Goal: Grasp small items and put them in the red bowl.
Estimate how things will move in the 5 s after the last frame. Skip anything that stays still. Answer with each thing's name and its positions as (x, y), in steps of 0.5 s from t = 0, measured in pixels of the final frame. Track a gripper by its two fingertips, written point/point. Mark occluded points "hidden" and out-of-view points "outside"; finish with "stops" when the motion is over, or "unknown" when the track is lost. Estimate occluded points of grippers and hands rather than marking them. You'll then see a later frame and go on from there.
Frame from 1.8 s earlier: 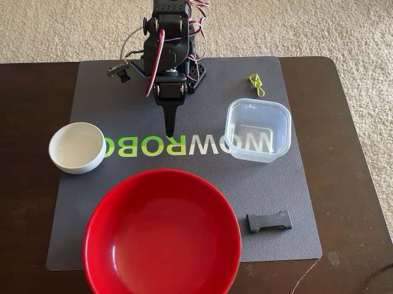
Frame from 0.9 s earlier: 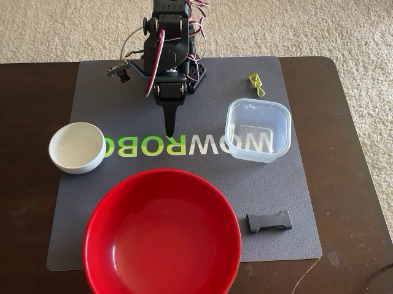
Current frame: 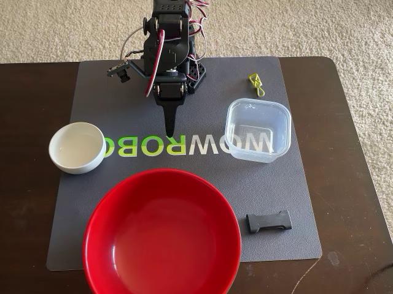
clear plastic container: (258, 130) (258, 130) (258, 130) (258, 130) (258, 130) (258, 130) (258, 130) (198, 175) (155, 219) (151, 246) (160, 247)
black robot gripper: (170, 137)/(170, 132) (170, 137)/(170, 132) (170, 137)/(170, 132) (177, 138)/(176, 133) (178, 139)/(164, 137) (242, 124)/(211, 122) (236, 135)/(223, 130) (181, 155)/(177, 149) (143, 186)/(145, 178) (121, 191)/(125, 177) (54, 146)/(69, 123)

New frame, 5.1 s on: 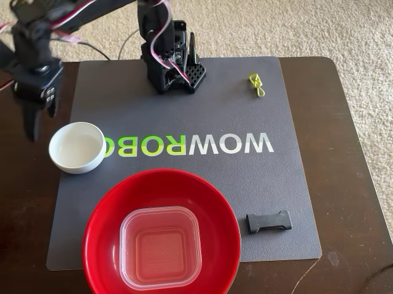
small white bowl: (77, 148) (77, 148) (82, 140) (104, 170) (127, 200) (147, 227) (160, 241) (168, 249) stops
black plastic sleeve: (269, 222) (269, 222) (269, 222) (269, 222) (269, 222) (269, 222) (269, 222) (268, 220) (265, 217) (251, 220) (218, 234)
black robot gripper: (33, 141)/(52, 117) (44, 173)/(60, 146) (61, 165)/(67, 159) (94, 194)/(98, 185) (127, 222)/(129, 211) (173, 239)/(169, 226) (272, 211)/(246, 197) (318, 200)/(286, 186) (286, 216)/(268, 202) (250, 229)/(243, 214) (211, 239)/(207, 221)

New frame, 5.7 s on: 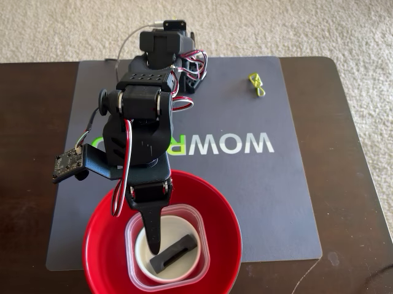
yellow-green wire clip: (257, 85) (257, 85) (257, 89) (257, 94) (257, 99) (229, 140) (195, 189) (160, 239) (152, 247) stops
black robot gripper: (155, 254)/(156, 230) (264, 126)/(235, 129) (279, 102)/(251, 109) (270, 104)/(252, 109) (262, 107)/(252, 110) (227, 143)/(222, 139) (185, 187)/(184, 176) (143, 232)/(147, 213) (154, 158)/(155, 149) (168, 137)/(168, 132) (161, 138)/(162, 133)

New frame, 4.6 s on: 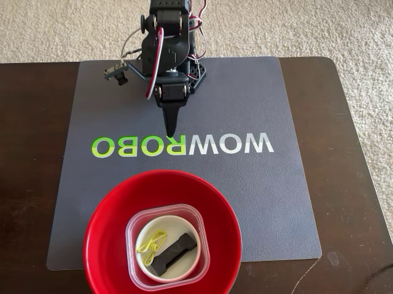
black robot gripper: (171, 137)/(171, 132) (159, 138)/(160, 133) (158, 142)/(159, 137) (160, 145)/(161, 139) stops

